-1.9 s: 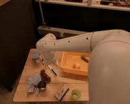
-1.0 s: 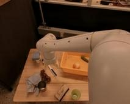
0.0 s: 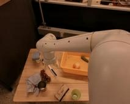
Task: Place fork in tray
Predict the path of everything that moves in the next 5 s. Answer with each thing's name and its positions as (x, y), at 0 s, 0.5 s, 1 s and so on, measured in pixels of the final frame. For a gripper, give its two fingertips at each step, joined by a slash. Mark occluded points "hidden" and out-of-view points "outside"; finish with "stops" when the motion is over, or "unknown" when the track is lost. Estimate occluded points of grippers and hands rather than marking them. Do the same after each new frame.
robot's right gripper: (46, 68)/(58, 67) (46, 68)/(58, 67) (42, 73)/(54, 69) (37, 80)/(49, 73) (37, 81)/(49, 71) (39, 83)/(47, 70) (39, 83)/(45, 69) (43, 85)/(45, 69) (46, 83)/(45, 66) (39, 87)/(36, 72) (35, 92)/(31, 78)

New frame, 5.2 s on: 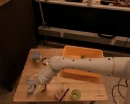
robot's right gripper: (34, 94)/(30, 80) (35, 96)/(30, 82) (34, 90)/(33, 86) (35, 87)/(34, 84) (35, 85)/(34, 82) (38, 89)/(36, 76) (39, 91)/(37, 74) (38, 92)/(36, 74) (38, 92)/(35, 75) (37, 92)/(34, 76) (36, 92)/(33, 77)

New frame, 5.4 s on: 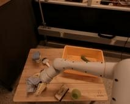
metal fork: (35, 85) (35, 85) (35, 85) (35, 85) (34, 78) (31, 65) (32, 53) (32, 51) (33, 51) (35, 51) (47, 49)
robot's right gripper: (35, 93)/(32, 77) (33, 94)/(29, 80) (31, 91)/(29, 85) (32, 87)/(31, 86) (30, 79)/(30, 78) (24, 68)/(24, 66) (26, 53)/(26, 51) (26, 52)/(26, 51) (26, 52)/(26, 51) (27, 52)/(27, 51) (42, 48)/(42, 47)

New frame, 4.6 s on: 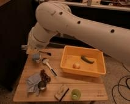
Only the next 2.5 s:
metal fork: (36, 51) (50, 48) (67, 50) (75, 53) (76, 54) (83, 53)
robot's right gripper: (29, 52)/(29, 51) (44, 49)/(44, 47) (61, 50)/(61, 49) (69, 51)/(69, 50) (69, 52)/(69, 51) (76, 50)/(77, 50)

